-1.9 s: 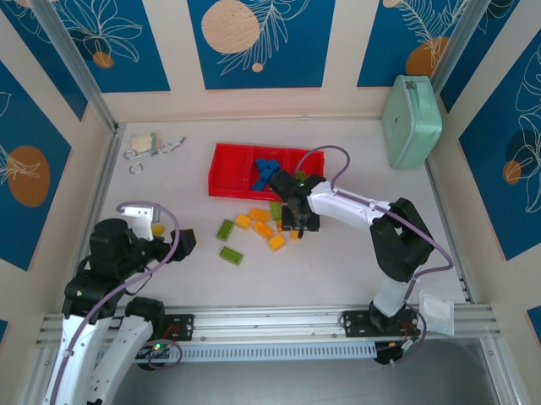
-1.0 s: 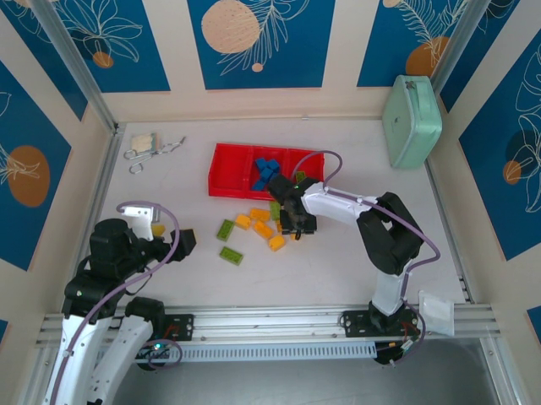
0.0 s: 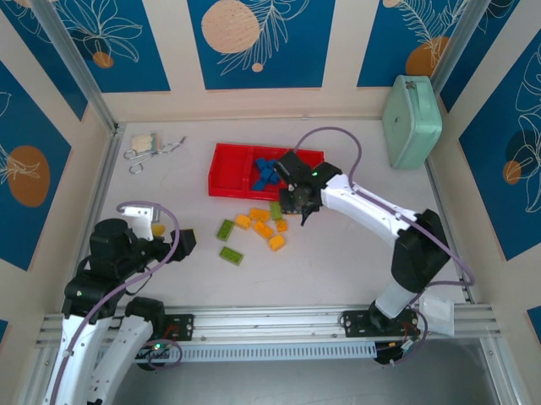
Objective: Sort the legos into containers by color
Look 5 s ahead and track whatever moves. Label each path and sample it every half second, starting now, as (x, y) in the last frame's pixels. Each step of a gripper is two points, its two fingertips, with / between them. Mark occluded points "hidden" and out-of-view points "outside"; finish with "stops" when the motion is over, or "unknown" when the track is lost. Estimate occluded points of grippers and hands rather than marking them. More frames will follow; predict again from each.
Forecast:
small orange lego brick: (292, 208) (256, 168) (232, 151) (227, 161) (233, 165) (236, 165) (237, 165) (237, 165) (237, 165) (237, 165) hidden
robot's left gripper: (165, 227)/(193, 229) (165, 227)/(193, 229) (165, 227)/(193, 229) (165, 227)/(193, 229) (165, 227)/(193, 229) (165, 227)/(193, 229) (171, 227)/(198, 229) (201, 238)/(222, 246) (199, 237)/(221, 246) (194, 235)/(217, 244) (191, 233)/(214, 243)
robot's right gripper: (290, 207)/(298, 207) (259, 160)/(267, 161) (229, 144)/(236, 144) (227, 159)/(233, 160) (226, 162)/(238, 165) (232, 165)/(249, 168) (265, 212)/(288, 210) (266, 249)/(287, 238) (273, 249)/(284, 243) (258, 226)/(268, 222) (225, 177)/(235, 177)

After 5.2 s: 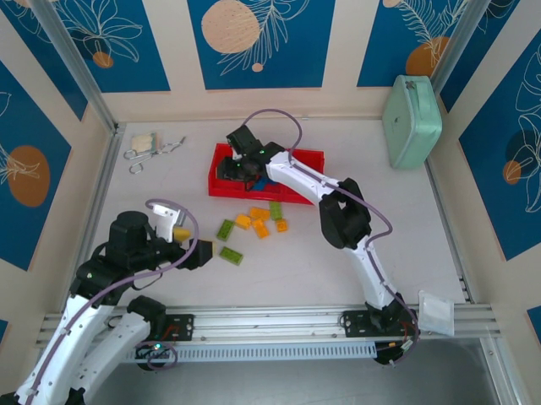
small orange lego brick: (281, 225) (281, 225) (281, 225) (281, 225) (281, 225) (281, 225) (281, 225) (274, 219) (268, 214) hidden hidden
robot's right gripper: (222, 175)/(233, 176) (216, 173)/(233, 176) (209, 167)/(232, 172) (224, 167)/(253, 170) (270, 212)/(299, 212) (279, 226)/(301, 223) (278, 227)/(294, 223) (274, 222)/(281, 219) (251, 188)/(258, 186) (229, 170)/(235, 168) (229, 175)/(236, 172)

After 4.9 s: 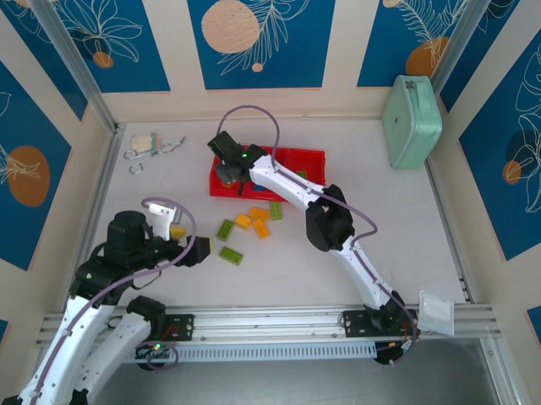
long orange lego brick: (260, 229) (260, 229) (260, 229) (260, 229) (260, 229) (260, 229) (256, 232) (245, 215) (232, 192) (227, 180) (234, 181)
robot's right gripper: (228, 173)/(235, 170) (225, 179)/(245, 171) (229, 188)/(257, 178) (250, 228)/(277, 218) (251, 238)/(276, 227) (255, 238)/(276, 229) (253, 235)/(264, 229) (253, 225)/(260, 221) (229, 177)/(236, 175) (224, 175)/(231, 172) (221, 177)/(243, 170)

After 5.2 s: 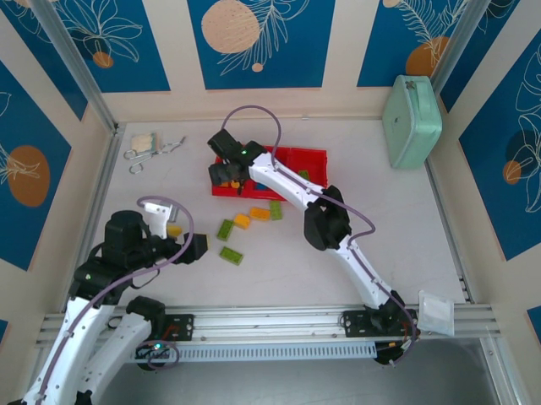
small orange lego brick: (242, 221) (242, 221) (243, 223) (242, 227) hidden hidden hidden (227, 170) stops
robot's left gripper: (182, 229)/(207, 235) (182, 229)/(207, 234) (182, 229)/(208, 234) (182, 229)/(208, 233) (182, 229)/(208, 233) (182, 229)/(207, 234) (181, 229)/(207, 233) (181, 229)/(207, 233) (174, 230)/(202, 231) (127, 245)/(157, 226) (108, 256)/(134, 232)
robot's right gripper: (220, 178)/(244, 171) (229, 203)/(249, 192) (230, 227)/(240, 213) (237, 230)/(244, 218) (242, 229)/(246, 222) (245, 207)/(251, 201) (232, 166)/(241, 165) (221, 157)/(229, 157) (219, 163)/(239, 162) (250, 153)/(273, 152) (283, 186)/(305, 184)

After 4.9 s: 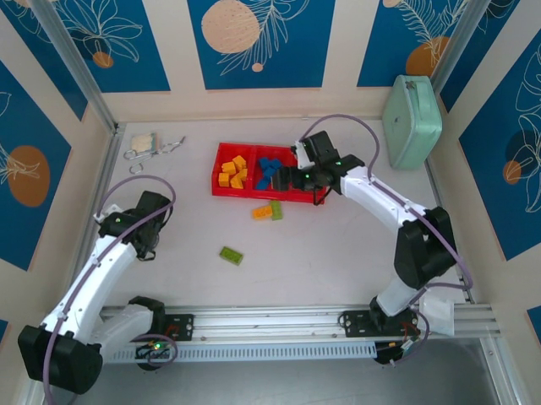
green lego brick: hidden hidden hidden hidden (163, 229) hidden hidden hidden (309, 187) (307, 189) hidden
robot's left gripper: (109, 253)/(136, 229) (123, 266)/(147, 244) (128, 264)/(154, 245) (132, 255)/(152, 241) (156, 237)/(168, 230) (185, 219)/(191, 215) (237, 169)/(243, 167) (303, 171)/(309, 170) (301, 168)/(314, 165) (289, 155)/(313, 153) (235, 183)/(263, 185)
robot's right gripper: (277, 184)/(298, 182) (303, 190)/(324, 190) (300, 193)/(319, 194) (298, 195)/(316, 196) (297, 200)/(315, 200) (297, 205)/(315, 205) (309, 199)/(330, 200) (332, 214)/(353, 216) (331, 225)/(354, 227) (322, 225)/(349, 227) (302, 227)/(330, 225)

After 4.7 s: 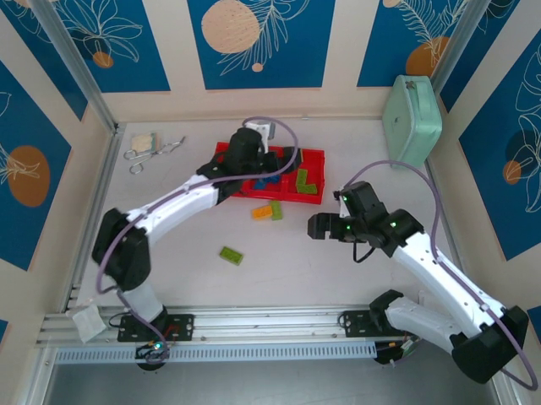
green lego brick: (231, 256) (231, 256) (231, 256) (231, 256) hidden hidden hidden hidden (303, 167) (308, 168) (308, 168)
robot's left gripper: (272, 155)/(299, 155) (203, 197)/(233, 199) (138, 237)/(168, 232) (126, 243)/(158, 241) (137, 237)/(171, 239) (147, 235)/(181, 238) (152, 235)/(186, 238) (148, 234)/(183, 236) (146, 234)/(181, 235) (153, 234)/(188, 235) (217, 235)/(240, 233)
robot's right gripper: (314, 228)/(342, 229) (282, 230)/(309, 221) (232, 248)/(253, 229) (230, 271)/(243, 250) (234, 259)/(240, 251) (252, 204)/(260, 200) (290, 170)/(298, 170) (295, 161)/(303, 161) (297, 162)/(310, 163) (292, 167)/(309, 168) (305, 195)/(323, 195)

